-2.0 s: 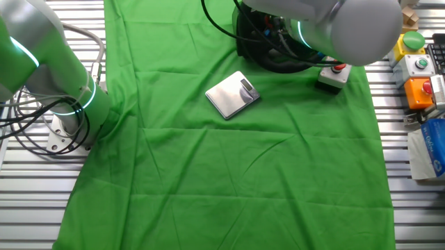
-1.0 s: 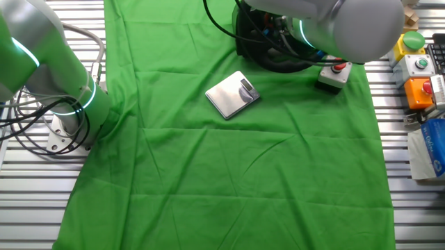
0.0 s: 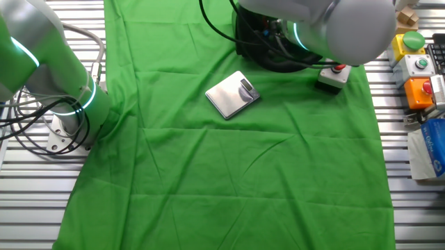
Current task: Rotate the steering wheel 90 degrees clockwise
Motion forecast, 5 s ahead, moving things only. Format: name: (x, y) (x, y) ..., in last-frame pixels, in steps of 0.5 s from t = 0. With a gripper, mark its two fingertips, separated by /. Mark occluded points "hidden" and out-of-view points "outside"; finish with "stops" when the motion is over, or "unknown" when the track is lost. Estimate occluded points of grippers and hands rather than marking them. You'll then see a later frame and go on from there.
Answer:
gripper: (266, 11)/(266, 11) (266, 10)/(266, 10) (268, 6)/(268, 6) (273, 1)/(273, 1) outside outside outside outside outside outside outside

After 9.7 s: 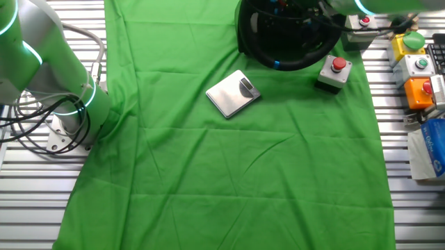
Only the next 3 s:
gripper: outside (284, 10)/(284, 10) (284, 20)/(284, 20) (286, 24)/(286, 24) stops

